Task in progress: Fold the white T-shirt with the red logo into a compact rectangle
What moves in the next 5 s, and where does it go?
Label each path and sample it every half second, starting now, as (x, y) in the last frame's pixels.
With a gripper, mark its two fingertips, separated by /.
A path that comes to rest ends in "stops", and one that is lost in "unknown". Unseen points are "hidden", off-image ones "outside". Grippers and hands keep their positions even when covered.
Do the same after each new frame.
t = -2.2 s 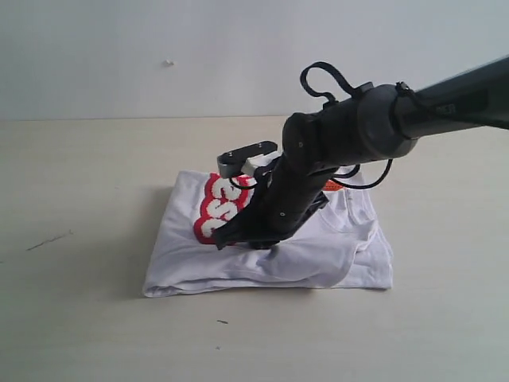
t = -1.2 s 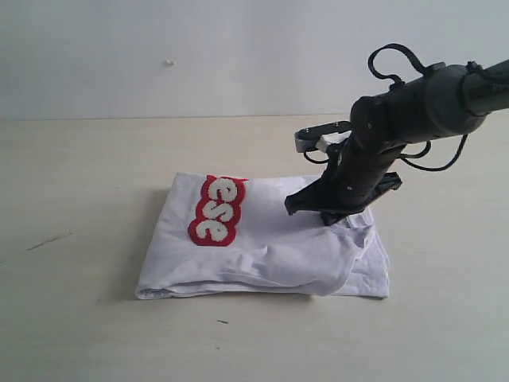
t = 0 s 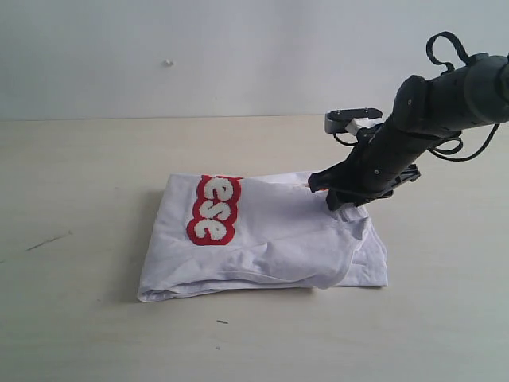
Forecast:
white T-shirt with red logo: (266, 238) (274, 225) (296, 210) (337, 201) (343, 205) (309, 209) (272, 216) (231, 229) stops
robot's right gripper: (325, 203)/(350, 200) (337, 200)/(339, 199) (349, 110)/(351, 109) (415, 109)/(419, 106) (438, 117)/(454, 101) (348, 188)/(348, 188) (258, 210)/(259, 210) (225, 183)/(225, 183) (267, 76)/(267, 76) outside outside

